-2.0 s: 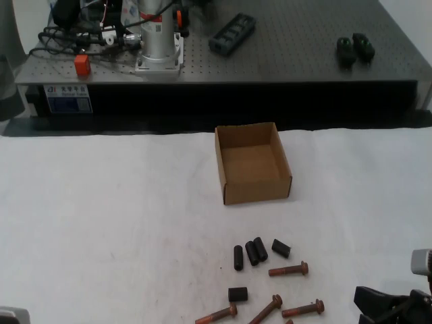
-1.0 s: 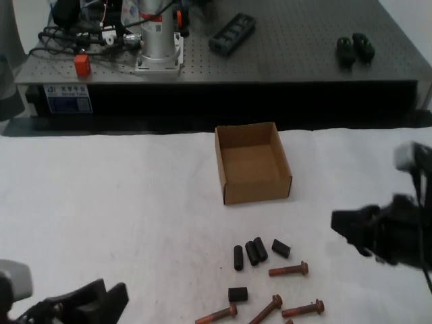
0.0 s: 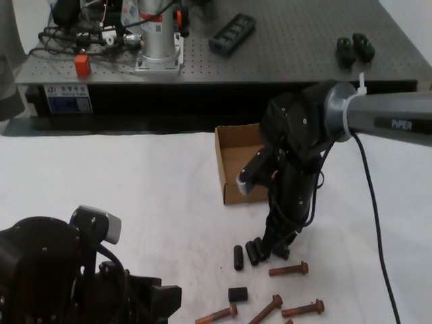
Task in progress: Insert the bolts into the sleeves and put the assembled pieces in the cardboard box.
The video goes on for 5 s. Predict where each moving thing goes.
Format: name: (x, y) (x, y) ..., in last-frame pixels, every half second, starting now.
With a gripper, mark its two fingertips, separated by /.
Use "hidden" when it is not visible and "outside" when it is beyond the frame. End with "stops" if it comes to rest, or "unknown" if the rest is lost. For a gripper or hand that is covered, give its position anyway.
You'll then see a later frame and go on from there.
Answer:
black sleeve: (281, 251) (282, 252) (283, 249) hidden hidden hidden (276, 271) (263, 205) (264, 191) (253, 185) (242, 178)
rusty bolt: (265, 311) (265, 311) (265, 311) (265, 311) (262, 282) (253, 209) (264, 152) (266, 151) (265, 162) (254, 166) (243, 169)
left gripper: (158, 282)/(179, 292) (161, 287)/(181, 298) (197, 278)/(217, 287) (247, 294)/(264, 299) (260, 278)/(272, 286) (255, 196)/(262, 205) (270, 137)/(273, 145) (273, 136)/(275, 144) (269, 153)/(273, 162) (248, 203)/(255, 215) (227, 253)/(236, 267)
right gripper: (281, 242)/(277, 255) (286, 246)/(280, 260) (308, 211)/(303, 225) (347, 180)/(345, 193) (350, 217)/(347, 230) (326, 252)/(323, 265) (272, 271)/(269, 283) (257, 207)/(252, 217) (258, 193)/(254, 202) (250, 177)/(248, 188) (242, 160)/(242, 173)

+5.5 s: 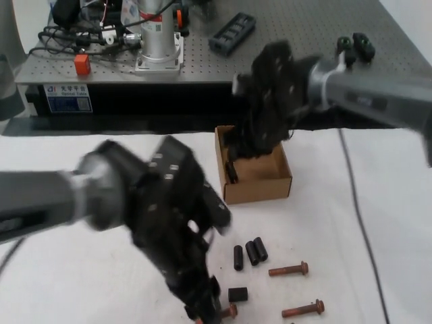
black sleeve: (261, 249) (261, 249) (261, 249) (261, 249) (262, 247) (268, 232) (275, 203) (268, 189) (269, 160) (289, 97) (263, 132)
rusty bolt: (217, 315) (217, 314) (214, 306) (184, 220) (175, 210) (203, 184) (243, 142) (254, 142) (268, 133) (289, 104) (263, 137)
left gripper: (207, 304)/(217, 320) (213, 305)/(221, 319) (214, 299)/(220, 311) (183, 211)/(194, 218) (172, 202)/(185, 208) (204, 174)/(214, 181) (248, 129)/(253, 138) (259, 129)/(263, 138) (268, 135)/(272, 143) (260, 188)/(269, 196) (241, 295)/(261, 302)
right gripper: (234, 144)/(236, 158) (267, 134)/(271, 148) (293, 172)/(305, 185) (263, 231)/(279, 235) (255, 250)/(270, 249) (263, 233)/(270, 237) (273, 201)/(270, 211) (264, 189)/(260, 198) (263, 160)/(259, 169) (284, 93)/(283, 101) (256, 135)/(268, 139)

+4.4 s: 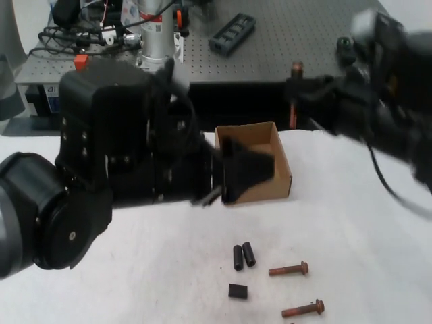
black sleeve: (296, 88) (263, 132) hidden hidden hidden (254, 161) hidden hidden (254, 161) stops
black sleeve: (248, 254) (248, 254) hidden hidden hidden (246, 253) (246, 253) (244, 253) (243, 253) (248, 246) (254, 230)
rusty bolt: (295, 96) (263, 137) hidden hidden hidden (257, 165) hidden hidden hidden hidden (257, 165)
rusty bolt: (289, 270) (289, 270) (289, 270) (265, 252) (242, 234) (219, 216) (157, 195) (143, 185) (161, 176) (201, 161) (244, 145)
left gripper: (267, 161)/(273, 169) (235, 297)/(255, 304) (267, 287)/(282, 297) (250, 261)/(263, 270) (233, 234)/(244, 243) (216, 208)/(225, 215) (156, 179)/(168, 185) (142, 168)/(155, 174) (160, 161)/(172, 167) (202, 146)/(211, 153) (247, 128)/(251, 137)
right gripper: (291, 83)/(286, 92) (257, 132)/(268, 136) (251, 148)/(267, 150) (275, 149)/(287, 156) (299, 151)/(307, 163) (323, 152)/(327, 169) (251, 243)/(265, 254) (238, 260)/(250, 264) (238, 258)/(249, 262) (244, 248)/(249, 254) (251, 228)/(248, 238)

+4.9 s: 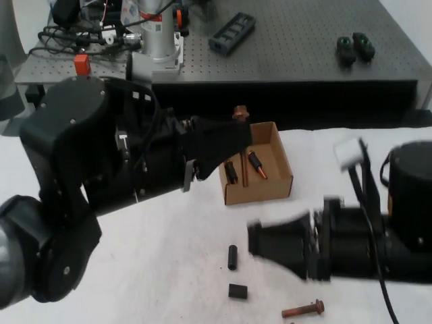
black sleeve: (254, 236) (250, 206) (249, 201) (250, 189) (257, 158) (254, 148) (240, 152) hidden (238, 163) stops
rusty bolt: (243, 146) (246, 143) (247, 142) (248, 141) (257, 150) (255, 156) (242, 156) (240, 164) stops
left gripper: (246, 129)/(250, 137) (250, 127)/(254, 135) (251, 125)/(256, 134) (252, 125)/(257, 134) (254, 139)/(259, 149) (250, 151)/(255, 161) (242, 156)/(247, 165) (241, 157)/(247, 166) (227, 149)/(234, 157) (188, 133)/(194, 140) (171, 126)/(176, 134)
right gripper: (252, 234)/(249, 244) (247, 203)/(243, 213) (246, 200)/(242, 210) (247, 188)/(243, 199) (255, 156)/(252, 166) (251, 143)/(254, 151) (236, 144)/(247, 151) (255, 120)/(264, 131) (270, 228)/(285, 236) (283, 317)/(300, 323) (283, 323)/(298, 323)

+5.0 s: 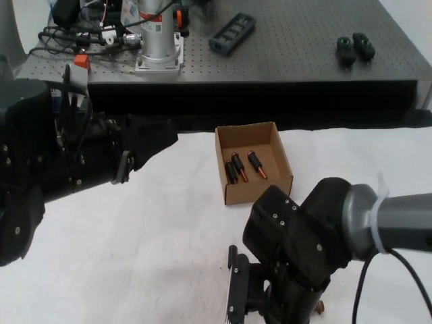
black sleeve: (232, 258) (232, 258) (232, 258) (232, 258) (232, 258) (239, 240) (252, 215) (269, 212) (276, 214) (282, 215) (284, 214)
rusty bolt: hidden hidden (317, 277) (363, 283) (369, 284) (346, 255) (310, 201) (289, 145) (290, 146) (291, 148) (288, 150)
left gripper: (171, 126)/(176, 134) (183, 157)/(189, 165) (194, 192)/(209, 198) (211, 232)/(236, 242) (222, 259)/(242, 267) (231, 243)/(246, 248) (246, 214)/(260, 219) (266, 218)/(279, 228) (274, 220)/(286, 232) (283, 223)/(292, 235) (285, 222)/(294, 234)
right gripper: (283, 323)/(298, 323) (275, 287)/(288, 284) (306, 270)/(318, 264) (351, 274)/(364, 267) (357, 275)/(370, 267) (337, 244)/(343, 243) (305, 186)/(301, 195) (284, 128)/(280, 137) (285, 129)/(281, 138) (285, 129)/(281, 140) (282, 132)/(278, 142)

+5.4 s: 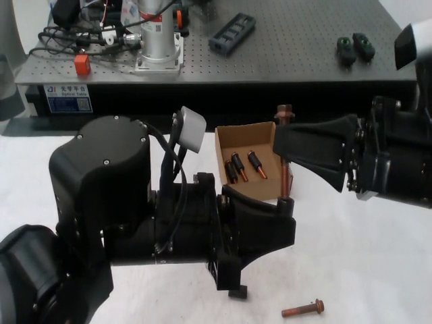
black sleeve: (254, 161) (254, 161) (254, 161) (254, 161) (254, 161) (261, 160) (267, 160) (272, 159) hidden hidden (272, 159)
black sleeve: (284, 213) (277, 195) (270, 178) (246, 140) hidden hidden hidden (249, 165) hidden hidden (249, 165)
rusty bolt: (257, 165) (257, 165) (257, 165) (257, 165) (257, 165) (263, 164) (268, 164) (273, 164) hidden hidden (273, 164)
rusty bolt: (285, 151) (277, 167) (269, 182) (246, 144) hidden hidden hidden (249, 168) hidden hidden (249, 168)
left gripper: (286, 221)/(294, 232) (277, 198)/(288, 208) (269, 175)/(281, 183) (237, 137)/(253, 143) (226, 128)/(238, 131) (212, 97)/(225, 101) (198, 67)/(212, 71) (175, 53)/(189, 58) (132, 108)/(145, 110) (149, 165)/(162, 166) (189, 206)/(204, 205)
right gripper: (278, 134)/(274, 144) (286, 127)/(281, 138) (293, 120)/(288, 133) (345, 113)/(340, 125) (344, 134)/(340, 142) (324, 172)/(327, 182) (305, 211)/(313, 221) (276, 250)/(290, 265) (238, 279)/(247, 299) (256, 258)/(260, 272) (284, 219)/(291, 231)

